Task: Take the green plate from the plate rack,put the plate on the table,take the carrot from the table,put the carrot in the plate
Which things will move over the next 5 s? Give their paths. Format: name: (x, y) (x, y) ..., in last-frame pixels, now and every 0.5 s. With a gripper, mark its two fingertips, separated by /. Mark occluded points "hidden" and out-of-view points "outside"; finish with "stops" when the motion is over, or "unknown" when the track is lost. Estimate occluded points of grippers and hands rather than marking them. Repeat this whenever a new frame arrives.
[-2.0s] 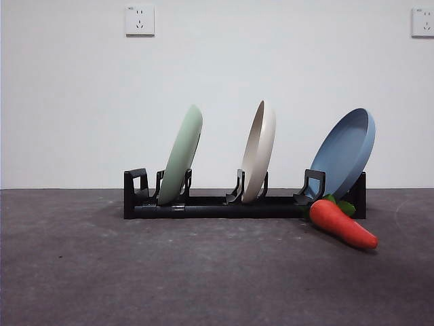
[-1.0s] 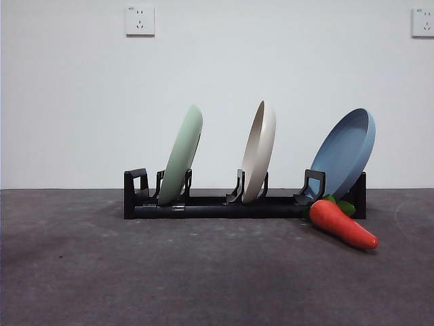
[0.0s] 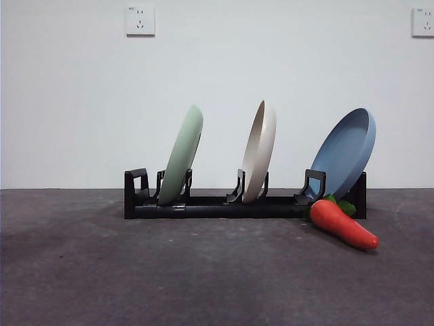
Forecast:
green plate: (180, 154) (180, 154) (180, 154) (180, 154) (186, 130) (163, 27) (161, 25) (182, 181) (192, 242) (193, 247) (193, 247)
left gripper: outside outside (172, 111)/(213, 99) (189, 123)/(210, 122) (195, 92)/(203, 92) outside outside (192, 224)/(189, 249) (199, 238)/(205, 280) outside outside

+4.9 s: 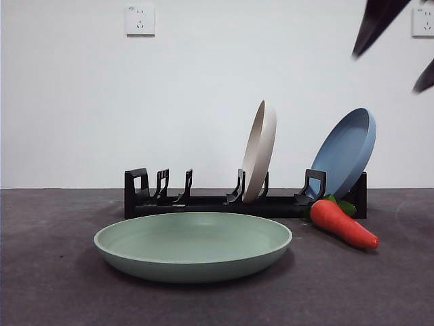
orange carrot with green leaves: (340, 223) (340, 223) (344, 223) (331, 188) (264, 187) (215, 229) (216, 234) stops
right gripper: (354, 57)/(414, 92) (321, 162)/(378, 172) (308, 220)/(351, 216) (293, 183)/(323, 179) (225, 179)/(256, 175) (177, 221)/(209, 215) (198, 182)/(250, 185) (272, 12)/(350, 60) outside outside outside

